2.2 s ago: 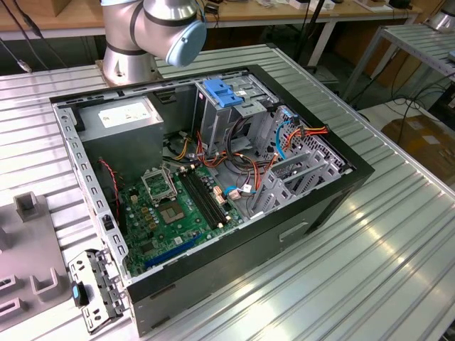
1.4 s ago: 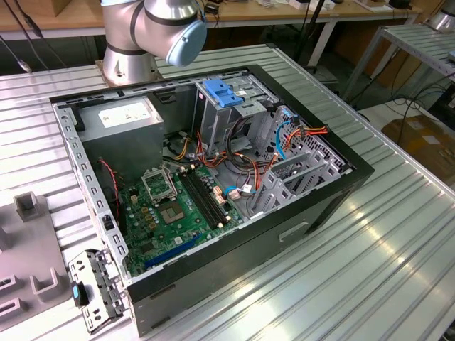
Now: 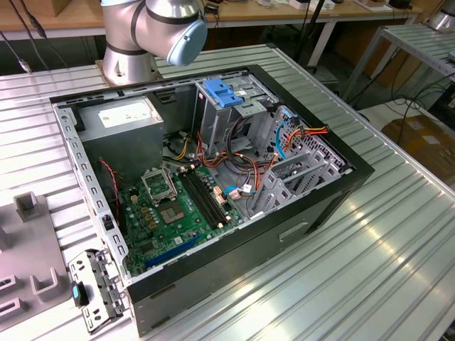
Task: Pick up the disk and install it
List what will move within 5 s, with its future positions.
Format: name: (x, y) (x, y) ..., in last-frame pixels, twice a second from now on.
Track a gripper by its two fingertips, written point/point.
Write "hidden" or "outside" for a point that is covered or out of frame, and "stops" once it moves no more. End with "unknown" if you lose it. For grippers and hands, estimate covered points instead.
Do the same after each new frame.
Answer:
hard disk in blue caddy: hidden hidden hidden (1, 112) (3, 103) (5, 94) (7, 84) (10, 75) (14, 69) (19, 64) (24, 61)

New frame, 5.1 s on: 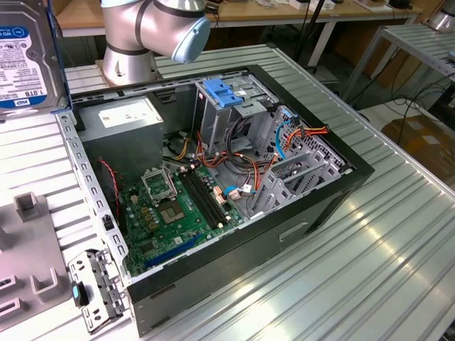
hard disk in blue caddy: (25, 60) (30, 59) (35, 58) (40, 57) (45, 55) (54, 55) (62, 54) (64, 57) (67, 60) (76, 58) (85, 56)
gripper: outside outside outside outside (1, 22)/(4, 35) (16, 21)/(20, 34) (23, 22)/(27, 34) (25, 25)/(29, 38) (27, 28)/(32, 41) (37, 27)/(42, 40) (46, 27)/(51, 40)

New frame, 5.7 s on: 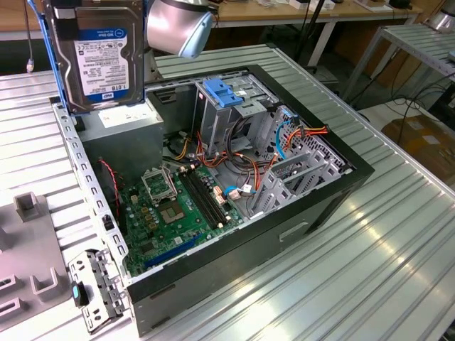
hard disk in blue caddy: (97, 54) (107, 53) (118, 52) (129, 51) (137, 51) (144, 51) (150, 52) (156, 53) (161, 53) stops
gripper: (61, 26)/(67, 38) (75, 25)/(81, 37) (90, 24)/(96, 36) (101, 24)/(107, 35) (111, 23)/(118, 35) (118, 25)/(125, 36) (121, 27)/(128, 38) (127, 27)/(134, 38) (135, 27)/(142, 38) stops

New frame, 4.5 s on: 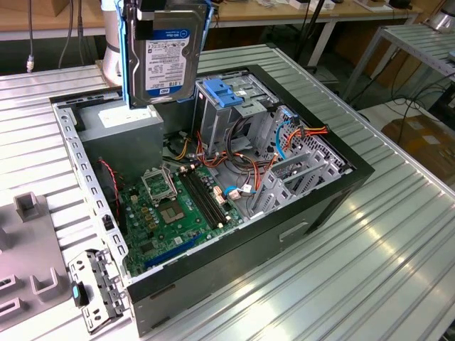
hard disk in blue caddy: (163, 53) (164, 54) (165, 55) (167, 57) (170, 61) (173, 65) (175, 68) (178, 71) (181, 72) (185, 72) (189, 73)
gripper: (136, 27)/(143, 38) (136, 27)/(144, 39) (137, 29)/(145, 40) (140, 31)/(147, 43) (142, 35)/(150, 47) (145, 38)/(153, 51) (148, 42)/(156, 55) (151, 46)/(159, 59) (153, 47)/(161, 60) (159, 47)/(168, 59) (163, 46)/(172, 59)

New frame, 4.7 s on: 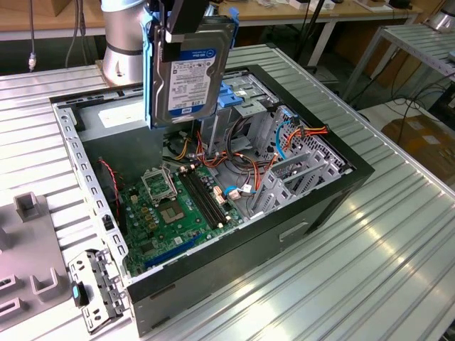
hard disk in blue caddy: (187, 72) (191, 73) (193, 75) (195, 76) (199, 77) (204, 77) (207, 78) (210, 80) (214, 81) (218, 82) (220, 82)
gripper: (161, 47)/(170, 59) (164, 47)/(173, 59) (167, 50)/(176, 63) (169, 52)/(178, 65) (173, 52)/(182, 65) (178, 52)/(187, 65) (183, 53)/(192, 66) (186, 56)/(195, 68) (189, 57)/(199, 70) (195, 58)/(205, 70) (197, 58)/(207, 70)

